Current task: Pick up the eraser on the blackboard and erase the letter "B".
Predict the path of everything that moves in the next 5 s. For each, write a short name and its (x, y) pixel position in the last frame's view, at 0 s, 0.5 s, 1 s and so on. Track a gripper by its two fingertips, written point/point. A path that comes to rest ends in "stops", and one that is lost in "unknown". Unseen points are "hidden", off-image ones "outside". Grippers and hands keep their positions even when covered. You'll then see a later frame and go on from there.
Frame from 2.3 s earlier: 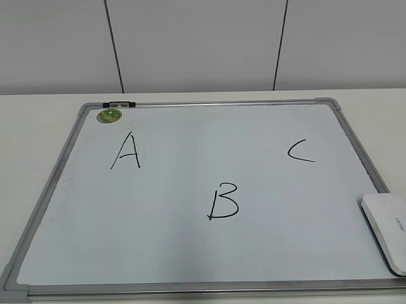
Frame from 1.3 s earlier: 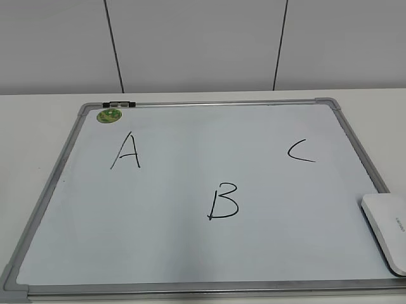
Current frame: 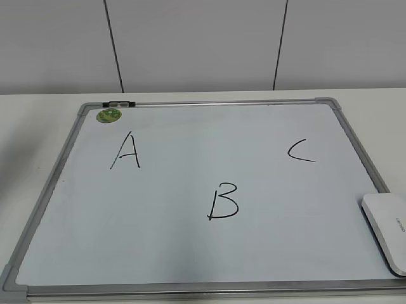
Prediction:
robot's left gripper: outside (36, 120)/(51, 119) (47, 136)/(61, 137) (53, 154)/(66, 155) (54, 161)/(67, 162) (62, 162)/(63, 162) stops
robot's right gripper: outside outside outside outside outside outside outside (187, 34)/outside outside (405, 221)/outside (366, 213)/outside

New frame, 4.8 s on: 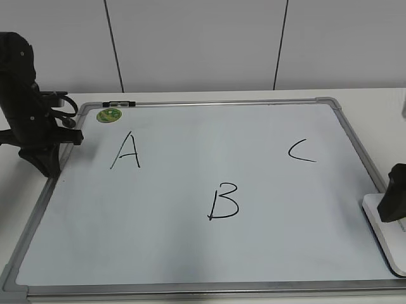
white eraser: (397, 233) (397, 233) (397, 233) (397, 233) (397, 233) (397, 233) (397, 233) (379, 213) (331, 187) (282, 184) (259, 197)
robot's right gripper: (385, 218)/outside (379, 217)/outside (385, 224)/outside (380, 229)/outside (371, 230)/outside (371, 232)/outside (376, 232)/outside (367, 224)/(402, 224) (311, 183)/(343, 179) (256, 180)/(284, 173) (240, 196)/(267, 187)

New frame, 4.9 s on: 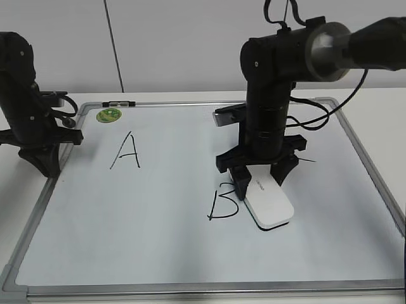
white eraser: (261, 196) (252, 200) (226, 217) (233, 212) (260, 194) (286, 182) (324, 166) (360, 163) (375, 166) (372, 170) (365, 172)
robot's right gripper: (240, 195)/(268, 186) (233, 199)/(260, 189) (203, 219)/(230, 204) (206, 216)/(235, 202) (245, 191)/(273, 181) (260, 179)/(289, 170) (293, 147)/(325, 140) (344, 159)/(377, 158) (354, 162)/(386, 162) (350, 163)/(382, 162) (345, 169)/(375, 167)

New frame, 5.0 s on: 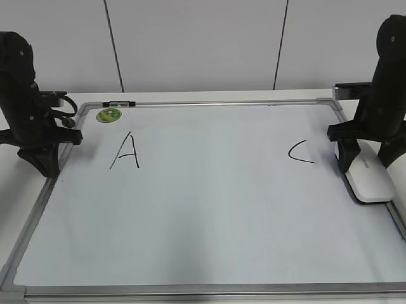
robot's left gripper: (63, 161)/(64, 161) (63, 161)/(64, 161) (63, 161)/(64, 161) (44, 158)/(68, 160) (39, 143)/(66, 144) (23, 109)/(53, 110) outside/(8, 135) outside outside stops
robot's right gripper: (345, 169)/(375, 167) (343, 171)/(374, 169) (343, 160)/(379, 158) (344, 153)/(380, 150) (353, 130)/(388, 128) (351, 130)/(388, 129) (363, 182)/(403, 178) (393, 199)/outside outside outside outside

